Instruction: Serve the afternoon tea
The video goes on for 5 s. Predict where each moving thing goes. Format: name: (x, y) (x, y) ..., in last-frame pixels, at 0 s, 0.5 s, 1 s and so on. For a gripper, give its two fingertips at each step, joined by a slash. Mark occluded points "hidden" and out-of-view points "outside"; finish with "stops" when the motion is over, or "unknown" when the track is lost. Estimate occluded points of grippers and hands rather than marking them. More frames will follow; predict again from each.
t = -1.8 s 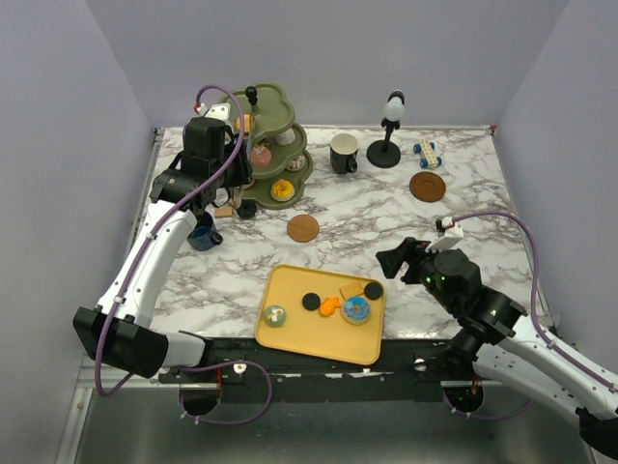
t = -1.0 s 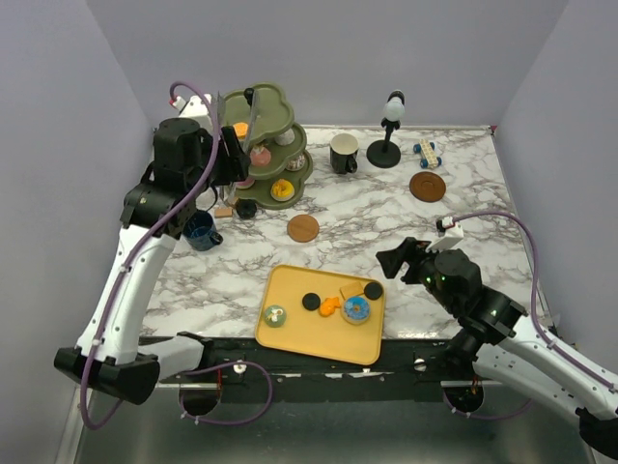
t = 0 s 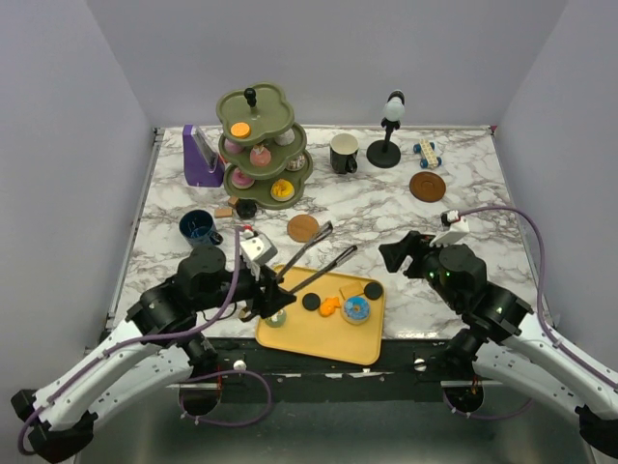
metal tongs: (296, 274) (312, 315) (283, 309) (274, 314) (277, 321) (277, 324) (278, 325) (280, 308) (271, 256) (261, 189) (273, 147)
black sandwich cookie: (311, 302) hidden (311, 302) (311, 302) (311, 302) (311, 301) (309, 301) (308, 278) (293, 215) (275, 140) (286, 103)
robot's left gripper: (285, 280)/(297, 297) (302, 314)/(314, 332) (272, 312)/(289, 324) (266, 321)/(284, 330) (271, 332)/(288, 343) (266, 330)/(284, 341) (273, 333)/(289, 344) (273, 326)/(286, 335) (264, 272)/(278, 278) (247, 189)/(263, 192) (266, 152)/(281, 154)

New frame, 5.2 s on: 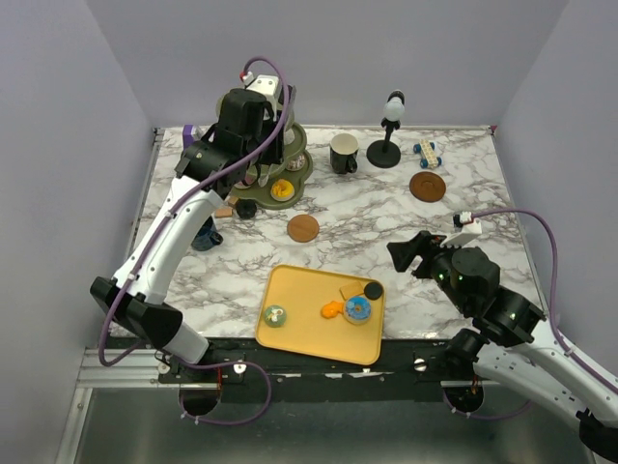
metal tongs: (275, 136) (271, 141) (267, 146) (263, 139) (260, 132) (282, 197) (306, 269) (333, 294) (343, 305) stops
black sandwich cookie: (287, 94) (282, 103) (277, 111) stops
robot's left gripper: (266, 143)/(281, 145) (261, 146)/(275, 148) (259, 153)/(274, 155) (256, 150)/(278, 153) (245, 136)/(271, 140) (272, 212)/(294, 223) (295, 275)/(312, 289) (330, 298)/(343, 313) (338, 306)/(349, 320) (333, 309)/(345, 324) (333, 314)/(344, 327)

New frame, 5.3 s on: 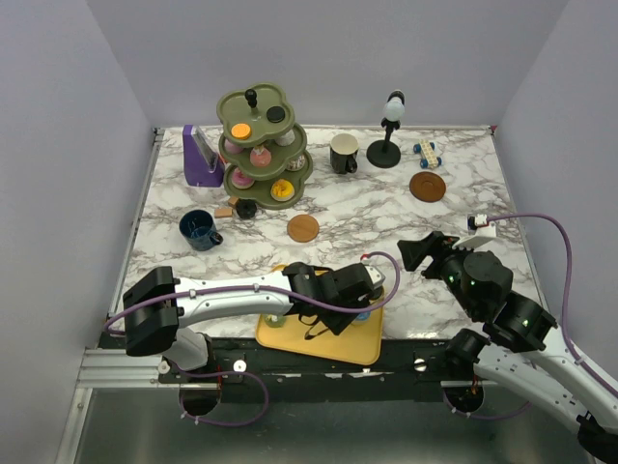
metal tongs: (343, 310) (341, 307) (340, 303) (338, 299) (341, 298) (343, 302) (342, 297) (342, 295) (343, 297) stops
robot's left gripper: (332, 312)/(344, 326) (331, 313)/(340, 324) (329, 302)/(337, 311) (319, 301)/(336, 317) (328, 298)/(342, 312) (325, 305)/(340, 319) (328, 299)/(343, 314) (327, 296)/(343, 311) (327, 301)/(342, 315) stops

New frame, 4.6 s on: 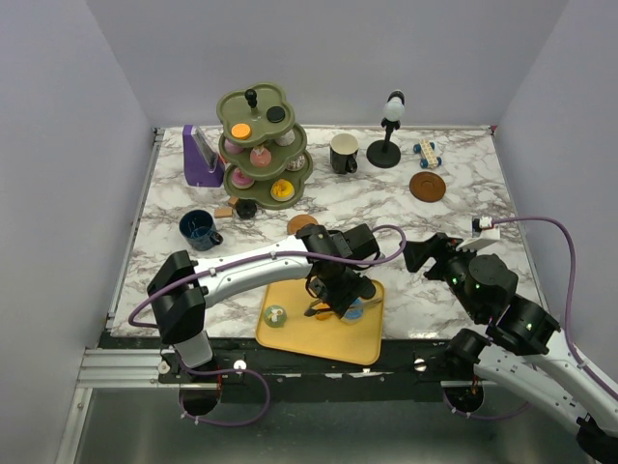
metal tongs: (344, 301) (342, 300) (341, 298) (341, 285) (301, 249) (247, 183) (217, 140) (217, 133) (221, 132) (222, 133) (215, 132)
black sandwich cookie: (366, 289) (367, 289) (367, 288) (371, 271) (330, 220) (265, 137) (228, 99) (227, 96) (230, 98) (232, 102) (232, 105)
robot's left gripper: (328, 302)/(342, 316) (328, 302)/(340, 313) (330, 301)/(340, 311) (333, 289)/(343, 297) (291, 255)/(303, 261) (237, 188)/(251, 190) (210, 147)/(224, 147) (210, 135)/(223, 133) (218, 139)/(230, 137) (219, 141)/(233, 139) (217, 146)/(236, 142)

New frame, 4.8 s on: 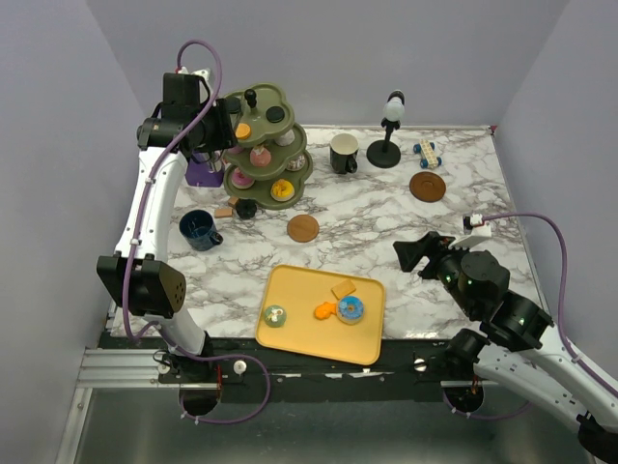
metal tongs: (222, 134) (204, 130) (205, 144) (253, 214) (285, 269) (301, 291) (309, 297) (314, 304) (318, 308) stops
robot's left gripper: (217, 142)/(235, 139) (208, 143)/(230, 139) (192, 151)/(218, 148) (238, 248)/(259, 260) (273, 289)/(290, 301) (289, 294)/(306, 302) (297, 300)/(313, 310) (303, 303)/(319, 314) (301, 311)/(316, 323) stops

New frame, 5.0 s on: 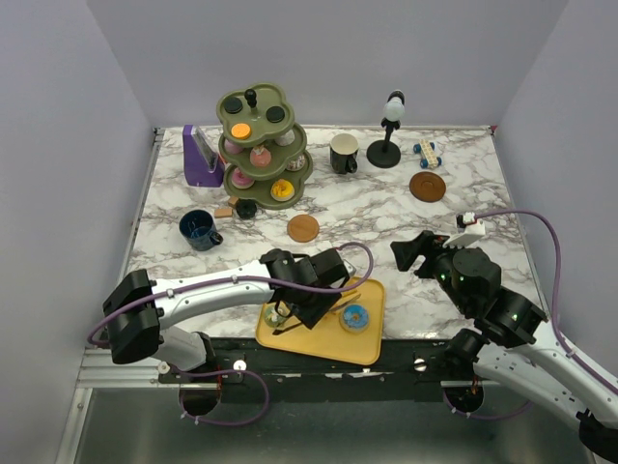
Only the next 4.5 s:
metal tongs: (317, 308) (316, 303) (315, 298) (309, 296) (301, 299) (296, 305) (296, 315) (296, 319) (295, 320) (292, 310)
orange fish-shaped pastry: (324, 310) (324, 310) (324, 310) (324, 310) (324, 310) (325, 310) (326, 309) (326, 308) (325, 308) (324, 296)
robot's left gripper: (302, 311)/(314, 324) (299, 299)/(312, 313) (302, 302)/(312, 313) (307, 302)/(313, 308) (290, 296)/(307, 313) (278, 309)/(293, 324) (279, 319)/(293, 335) (282, 322)/(292, 334) (278, 323)/(290, 336) (280, 320)/(288, 329)

